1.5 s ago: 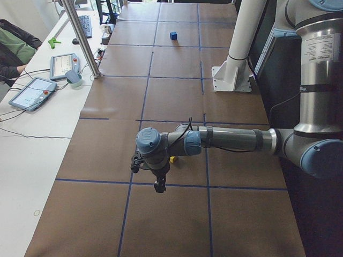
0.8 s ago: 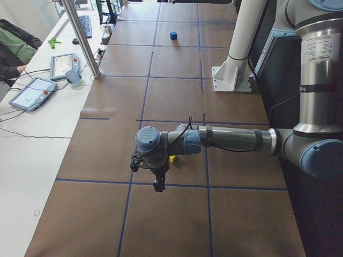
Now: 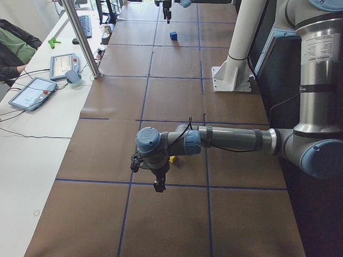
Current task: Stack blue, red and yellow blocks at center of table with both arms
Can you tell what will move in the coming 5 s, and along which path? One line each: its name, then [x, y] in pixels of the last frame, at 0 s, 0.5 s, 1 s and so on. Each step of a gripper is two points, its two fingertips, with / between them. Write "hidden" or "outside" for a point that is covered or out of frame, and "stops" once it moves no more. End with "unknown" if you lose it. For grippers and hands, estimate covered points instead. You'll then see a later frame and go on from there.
blue block: [174, 36] [174, 36] [174, 36] [173, 37] [169, 39] [166, 44] [164, 56] [163, 68] [164, 75] stops
robot's right gripper: [169, 25]/[166, 21] [172, 34]/[169, 30] [176, 38]/[173, 34] [176, 40]/[174, 36] [172, 40]/[171, 38] [166, 51]/[167, 48] [161, 67]/[163, 64] [163, 77]/[164, 73] [166, 79]/[167, 75] [165, 78]/[167, 71] [157, 62]/[158, 56]

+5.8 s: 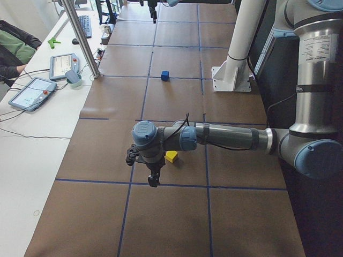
red block: hidden hidden [182, 138] hidden hidden hidden [182, 138] [182, 138] [182, 136] [181, 131] [175, 107]
robot's left gripper: [158, 184]/[163, 165] [147, 175]/[154, 158] [144, 162]/[153, 147] [157, 155]/[165, 140] [167, 150]/[174, 136] [174, 141]/[179, 128] [178, 141]/[183, 129] [180, 143]/[185, 131] [180, 143]/[183, 134] [180, 136]/[183, 129] [174, 114]/[176, 108]
robot's right gripper: [156, 25]/[153, 20] [170, 7]/[167, 3] [177, 3]/outside stops

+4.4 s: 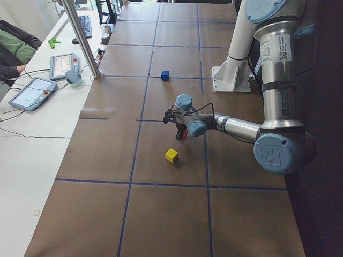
red block: [182, 135] [176, 111] [171, 87] [167, 69] stops
robot's left gripper: [180, 138]/[183, 132] [176, 120]/[178, 113] [170, 89]/[172, 84] [166, 73]/[167, 69] stops

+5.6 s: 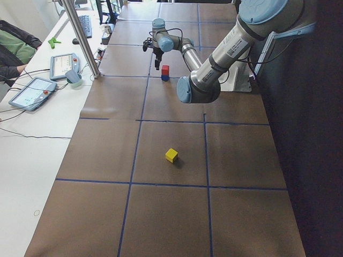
yellow block: [171, 155] [171, 155] [171, 155] [171, 155] [171, 155] [171, 155] [171, 155] [171, 155] [170, 140] [168, 112] [166, 85]
robot's left gripper: [156, 70]/[158, 61] [151, 85]/[156, 76] [150, 122]/[159, 112] [161, 155]/[171, 144] [163, 159]/[171, 147] [165, 160]/[173, 148] [168, 161]/[176, 149] [170, 163]/[178, 151] [171, 156]/[175, 149] [161, 128]/[165, 121] [163, 89]/[165, 84]

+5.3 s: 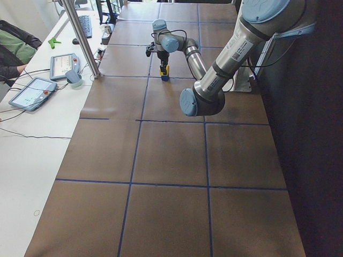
yellow block: [165, 70] [166, 64] stops
robot's left gripper: [165, 76]/[166, 71] [167, 68]/[169, 63] [166, 67]/[167, 62] [166, 68]/[167, 63] [166, 68]/[167, 64] [166, 69]/[167, 64] [166, 69]/[167, 63] [164, 67]/[166, 58] [160, 66]/[162, 57] [154, 93]/[159, 83] [149, 134]/[155, 121]

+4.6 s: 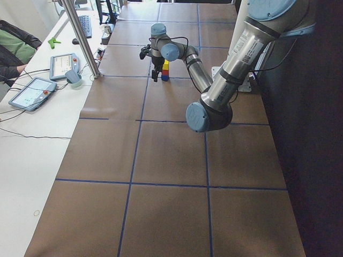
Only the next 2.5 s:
robot's left gripper: [153, 98]/[158, 88] [149, 142]/[155, 128] [158, 186]/[163, 167] [163, 193]/[167, 173] stops

